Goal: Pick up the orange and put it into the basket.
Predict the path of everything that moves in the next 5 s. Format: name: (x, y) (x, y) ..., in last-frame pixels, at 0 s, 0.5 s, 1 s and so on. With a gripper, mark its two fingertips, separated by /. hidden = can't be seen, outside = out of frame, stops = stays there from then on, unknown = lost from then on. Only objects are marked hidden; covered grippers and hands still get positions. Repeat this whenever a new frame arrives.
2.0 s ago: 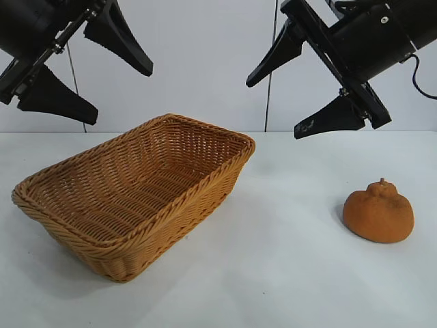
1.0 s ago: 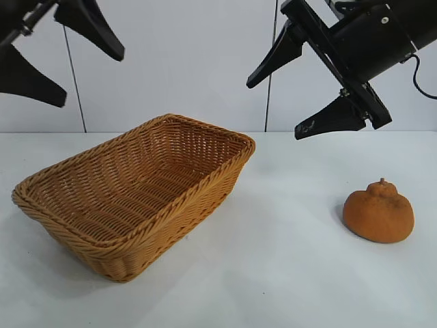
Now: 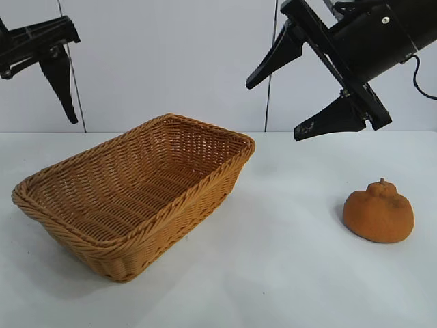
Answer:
woven wicker basket: (134, 195) (134, 195) (134, 195) (134, 195) (148, 196) (161, 155) (171, 166) (177, 192) (182, 198) (185, 201) (185, 201)
left gripper: (75, 123)/(0, 161) (83, 160)/(4, 210) (92, 186)/(18, 241) (96, 208)/(39, 254) (84, 224)/(61, 247) (75, 171)/(59, 176) (81, 161)/(60, 154) (89, 174)/(62, 168) (95, 154)/(46, 159) outside outside

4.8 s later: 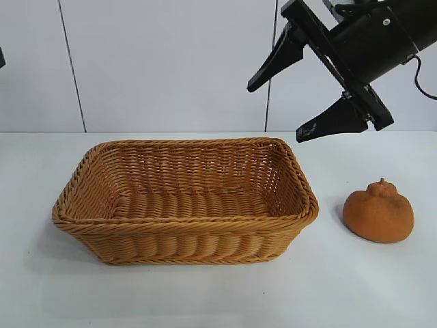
orange with knobby top: (378, 213) (378, 213) (378, 213) (378, 213) (378, 213) (378, 213) (378, 206) (372, 159) (322, 79) (199, 123) (199, 195)
right gripper: (249, 90)/(298, 140) (249, 92)/(298, 141) (249, 92)/(298, 141) (302, 97)/(358, 133) (354, 102)/(418, 124) (365, 152)/(430, 169) (363, 205)/(413, 214) (368, 160)/(393, 153) (318, 81)/(346, 72) (197, 127)/(222, 119) (191, 200)/(217, 194)

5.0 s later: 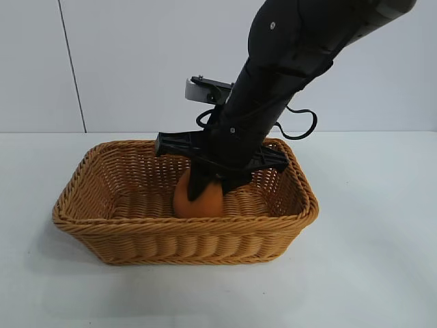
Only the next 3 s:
orange with knobby top: (199, 195) (207, 200) stops
right gripper: (191, 200)/(217, 194) (191, 144)/(255, 143) (279, 113)/(343, 111) (380, 114)/(432, 116) (404, 125)/(436, 127) outside outside

